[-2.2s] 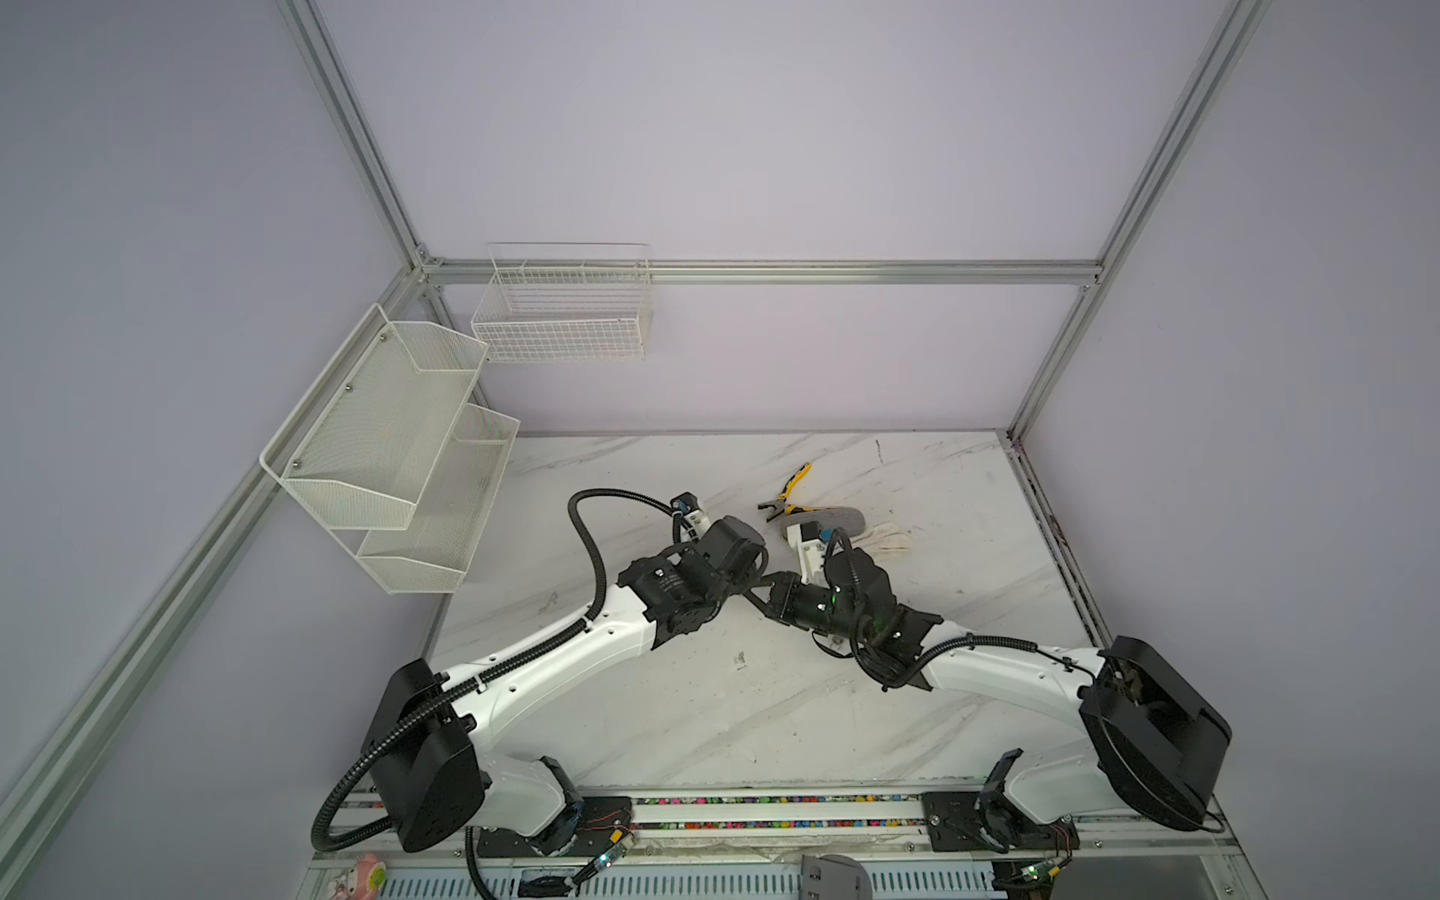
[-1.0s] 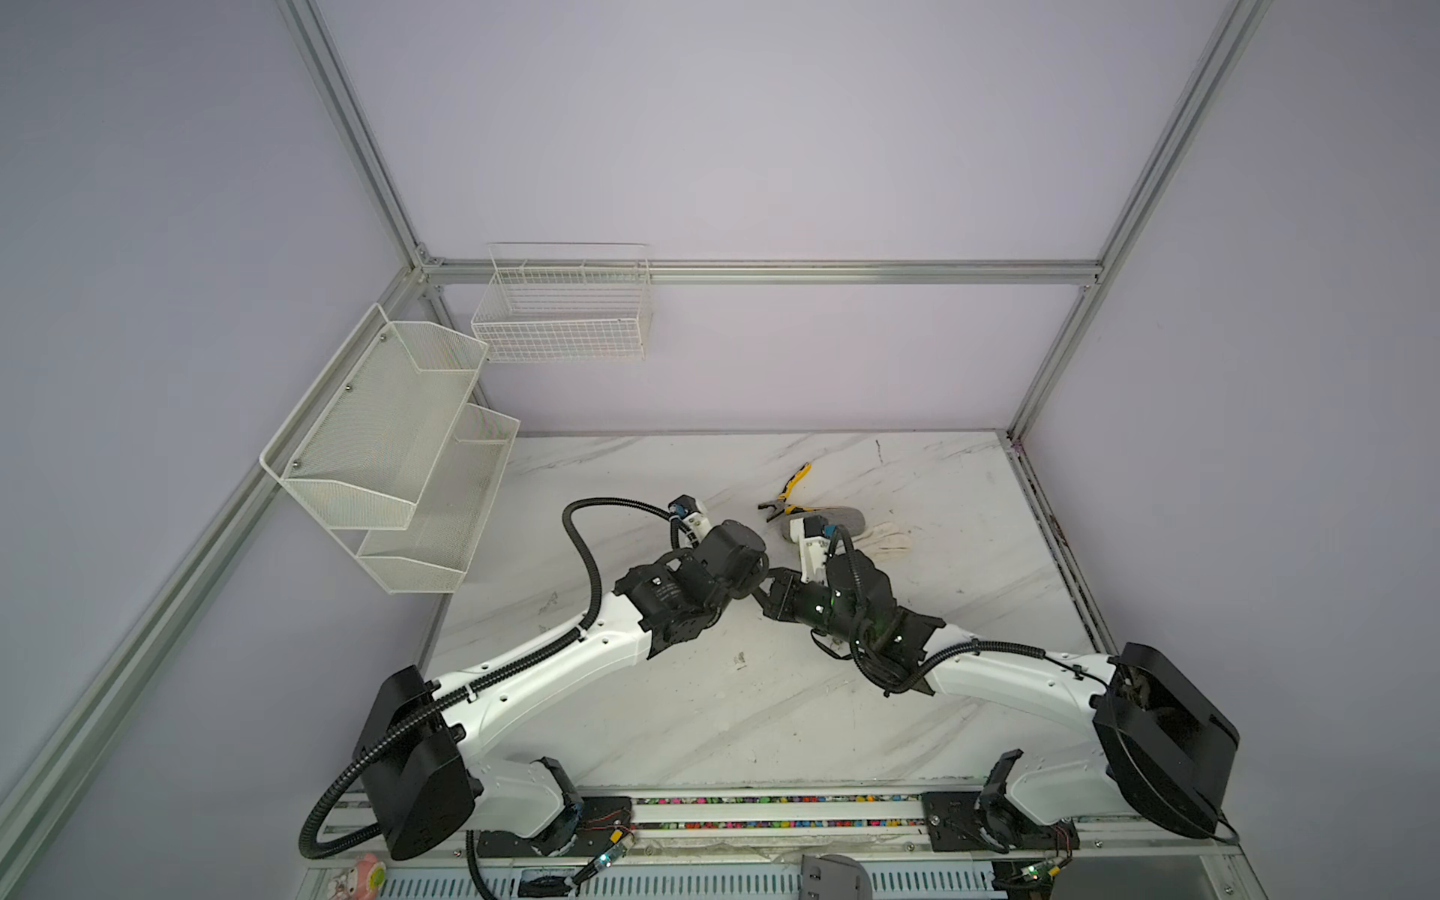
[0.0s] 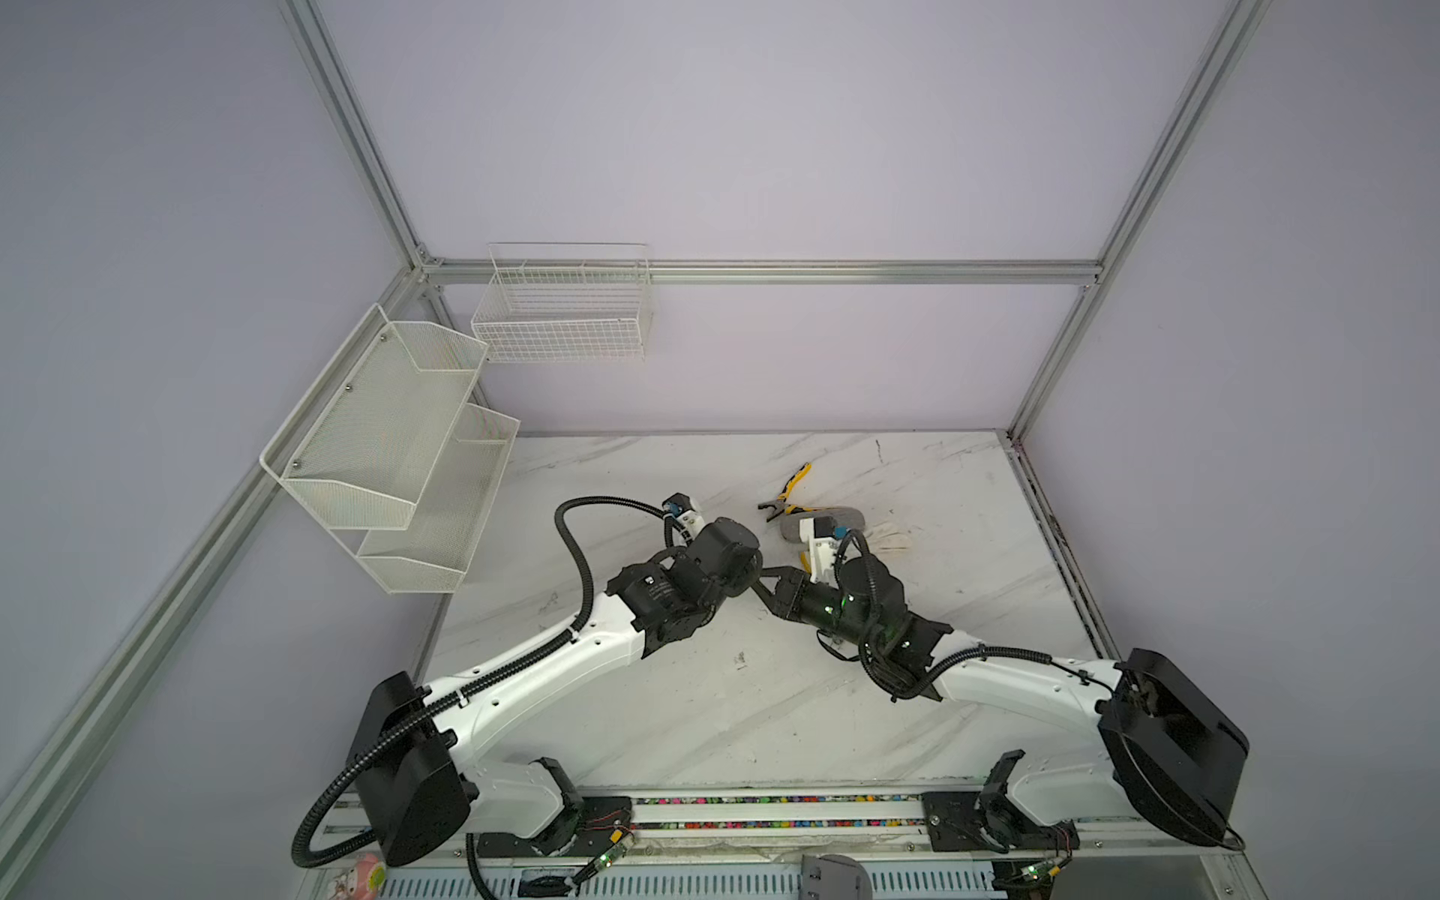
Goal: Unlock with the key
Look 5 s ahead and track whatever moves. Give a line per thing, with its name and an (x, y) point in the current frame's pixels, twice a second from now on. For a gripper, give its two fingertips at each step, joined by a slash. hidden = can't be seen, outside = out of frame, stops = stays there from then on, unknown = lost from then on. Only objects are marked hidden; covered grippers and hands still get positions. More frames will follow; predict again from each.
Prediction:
robot's left gripper: (726, 558)/(742, 550) (727, 558)/(742, 550) (728, 554)/(744, 546) (731, 556)/(746, 548) (731, 556)/(746, 548) (729, 550)/(743, 541) (735, 530)/(747, 521) (734, 519)/(746, 510) (716, 529)/(732, 526) (698, 542)/(715, 549) (706, 547)/(723, 556)
robot's right gripper: (746, 574)/(750, 576) (742, 571)/(743, 572) (742, 565)/(746, 565) (744, 562)/(749, 564) (745, 565)/(747, 566) (740, 561)/(741, 562) (743, 542)/(743, 543) (743, 533)/(743, 534) (751, 543)/(761, 547) (766, 520)/(791, 517) (728, 520)/(760, 507)

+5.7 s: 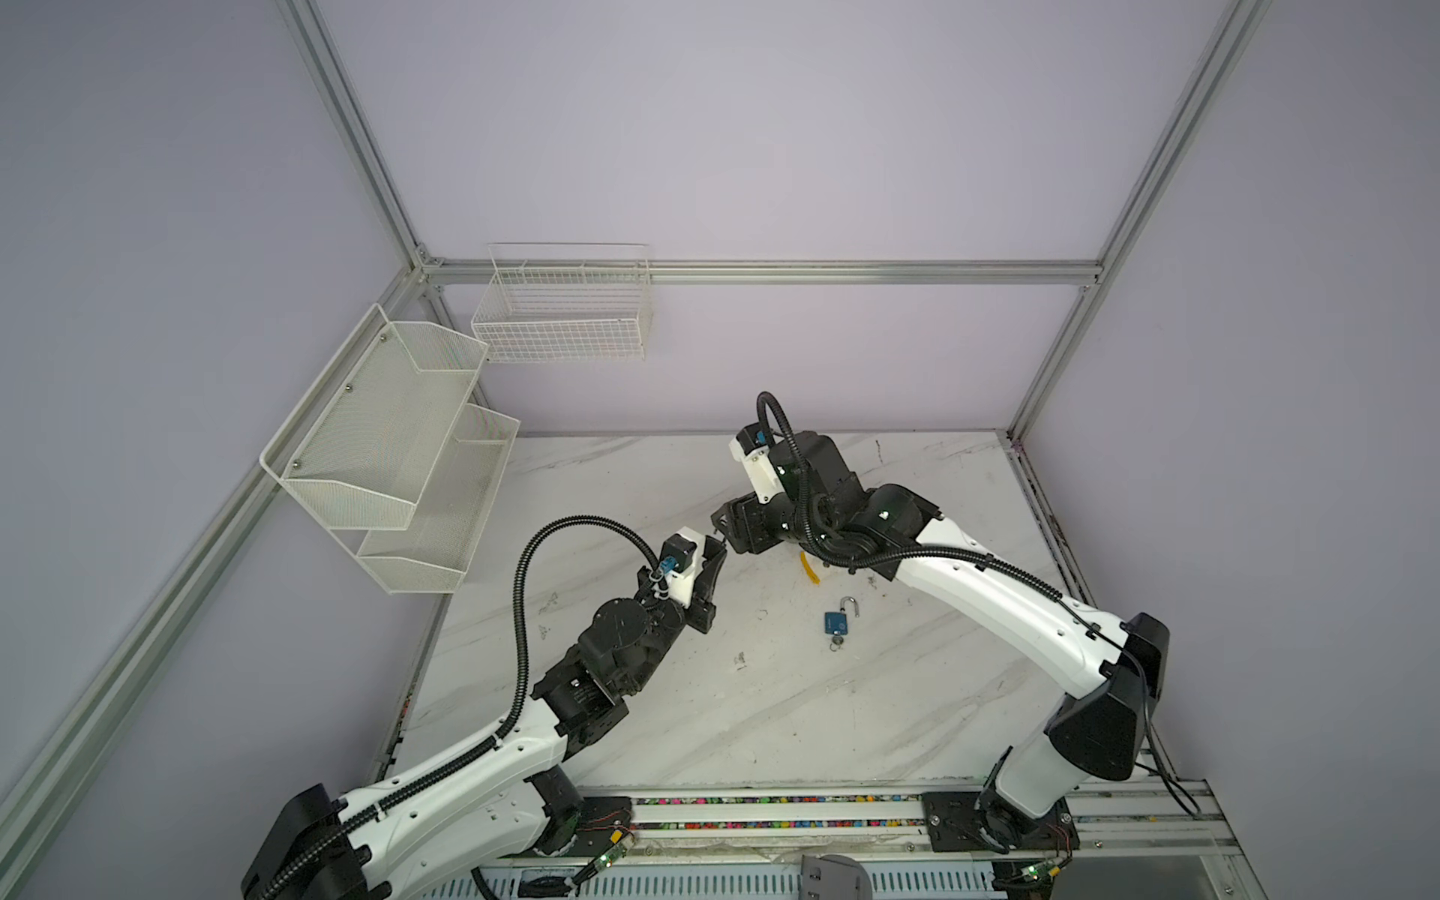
black padlock: (716, 547) (713, 553) (718, 551) (718, 551) (714, 550) (706, 574) hidden hidden hidden (700, 632) (700, 632)
robot's left gripper: (706, 542)/(723, 551) (700, 546)/(717, 555) (699, 547)/(716, 556) (701, 545)/(718, 555) (695, 539)/(713, 549) (693, 576)/(710, 580) (690, 620)/(706, 620) (691, 635)/(707, 635) (686, 634)/(706, 634) (646, 590)/(704, 584) (502, 570)/(556, 533)
robot's right gripper: (712, 520)/(747, 504) (714, 517)/(751, 500) (721, 523)/(759, 502) (727, 528)/(766, 504) (746, 529)/(785, 508) (783, 526)/(822, 518) (782, 555)/(817, 556) (781, 553)/(816, 554) (785, 550)/(819, 552) (833, 499)/(878, 512) (988, 489)/(1036, 526)

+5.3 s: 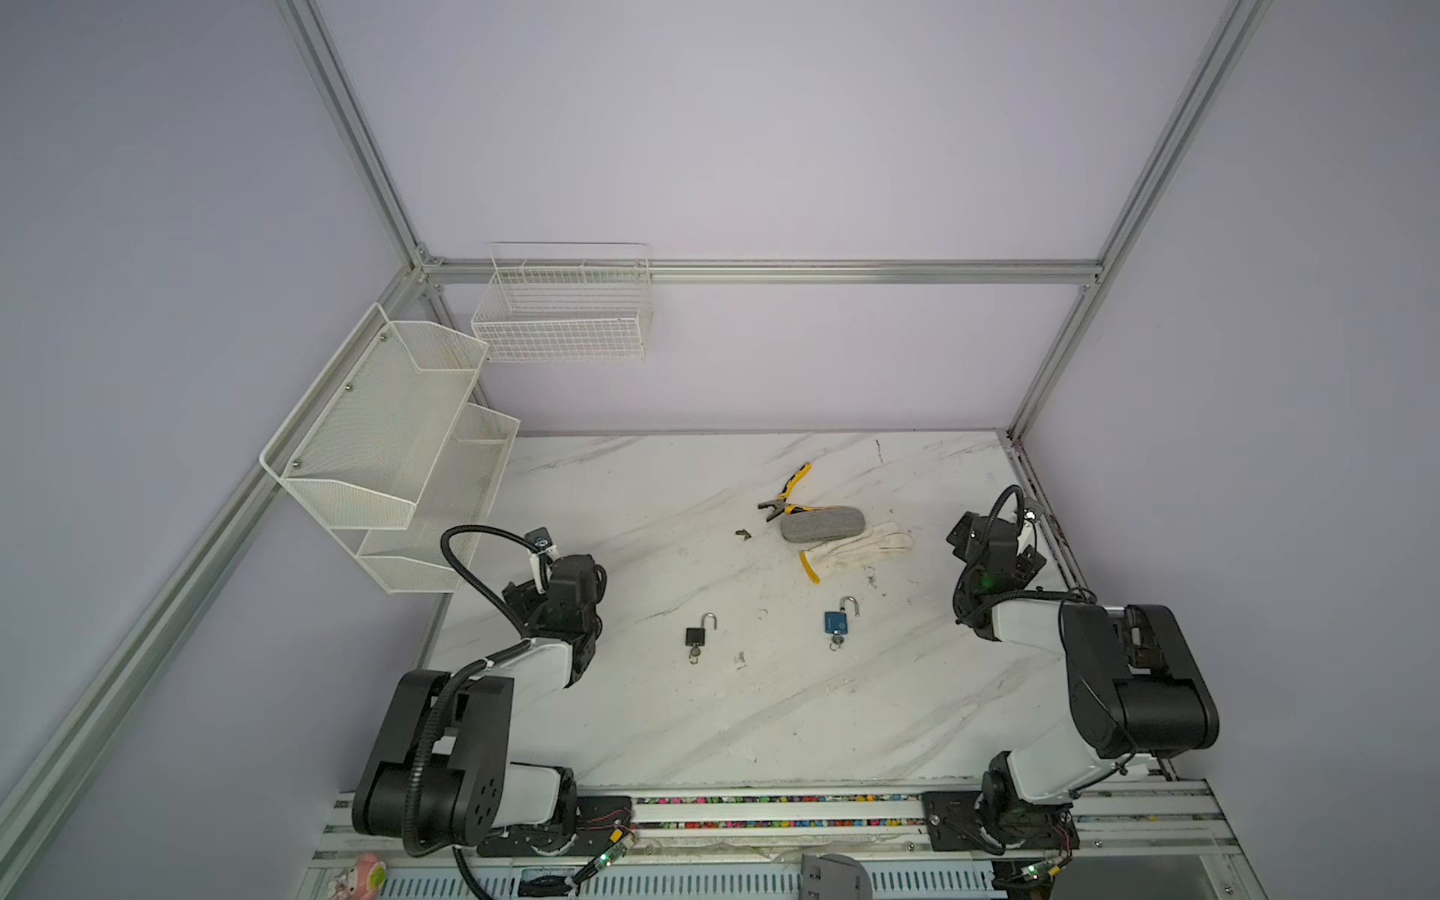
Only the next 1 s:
robot's left gripper: (514, 583)/(570, 560) (540, 565)/(596, 556) (542, 564)/(598, 556)
robot's right gripper: (977, 517)/(1027, 546) (921, 517)/(973, 525) (915, 512)/(968, 517)

